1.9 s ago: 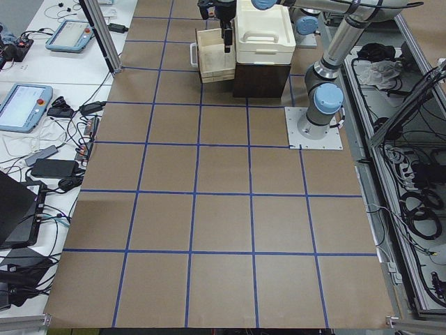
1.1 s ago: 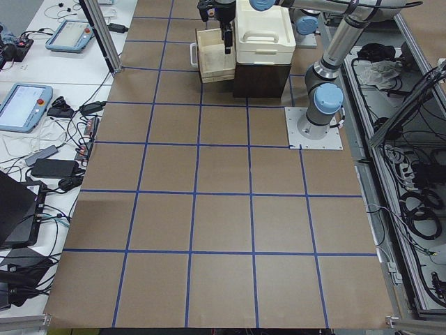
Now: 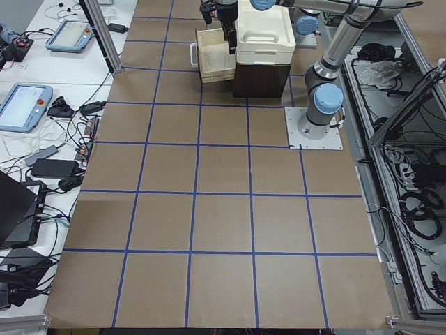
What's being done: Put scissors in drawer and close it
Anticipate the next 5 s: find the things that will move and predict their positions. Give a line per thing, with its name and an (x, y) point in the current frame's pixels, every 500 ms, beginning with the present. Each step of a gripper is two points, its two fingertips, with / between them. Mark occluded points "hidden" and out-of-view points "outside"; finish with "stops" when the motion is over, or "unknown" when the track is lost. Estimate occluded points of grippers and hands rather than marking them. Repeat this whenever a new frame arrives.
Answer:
robot's right gripper: outside outside outside outside outside outside outside outside (221, 4)/(208, 5) (221, 6)/(209, 8) (221, 8)/(209, 9)

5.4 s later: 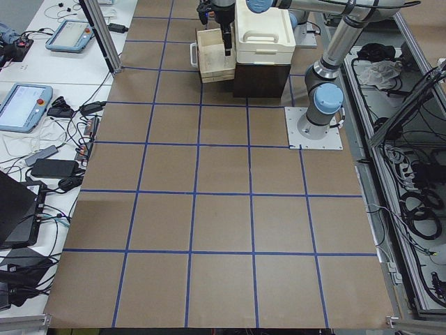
orange-handled scissors: hidden hidden hidden hidden hidden hidden hidden (217, 44) (217, 47) (217, 52) (217, 58)
robot's left gripper: (228, 56)/(226, 43) (226, 55)/(225, 42) (221, 50)/(217, 36) (215, 45)/(211, 31) stops
robot's right gripper: (218, 9)/(212, 10) (215, 7)/(211, 8) outside outside outside (208, 9)/(202, 8) (215, 24)/(209, 24) (220, 36)/(214, 37) (221, 44)/(215, 45) (221, 51)/(215, 51) (221, 51)/(210, 50)

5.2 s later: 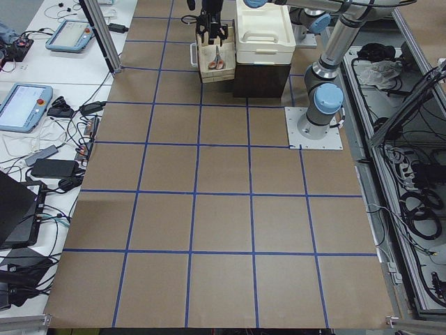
orange-handled scissors: (217, 60) (217, 60) (217, 60) (217, 60) (217, 60) (218, 60) (220, 59) (221, 58) (230, 57) hidden hidden
wooden drawer with white handle: (216, 54) (216, 54) (216, 54) (216, 54) (216, 54) (217, 54) (219, 54) (221, 54) (230, 53) (241, 53) (250, 53)
robot's left gripper: (211, 45)/(208, 29) (192, 48)/(191, 33) (177, 50)/(177, 37) (167, 57)/(166, 44) (170, 65)/(170, 53) (178, 70)/(179, 60) (187, 69)/(188, 58) (195, 66)/(195, 55) (204, 63)/(204, 52) (218, 61)/(219, 51) (225, 63)/(226, 52)
robot's right gripper: (220, 46)/(204, 43) (209, 31)/(200, 23) (204, 3)/outside outside outside outside stops

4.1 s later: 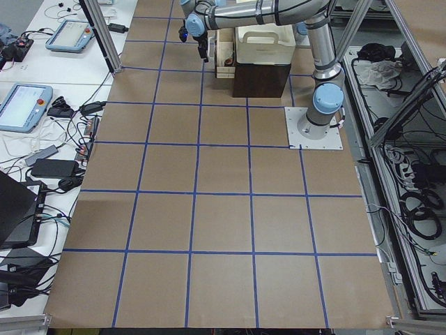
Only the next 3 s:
wooden drawer with white handle: (233, 53) (243, 53) (250, 53) stops
robot's left gripper: (207, 62)/(208, 51) (221, 62)/(222, 51) (224, 62)/(225, 51) (207, 55)/(208, 43) (194, 35)/(196, 23) (203, 42)/(205, 30) (216, 49)/(215, 37)

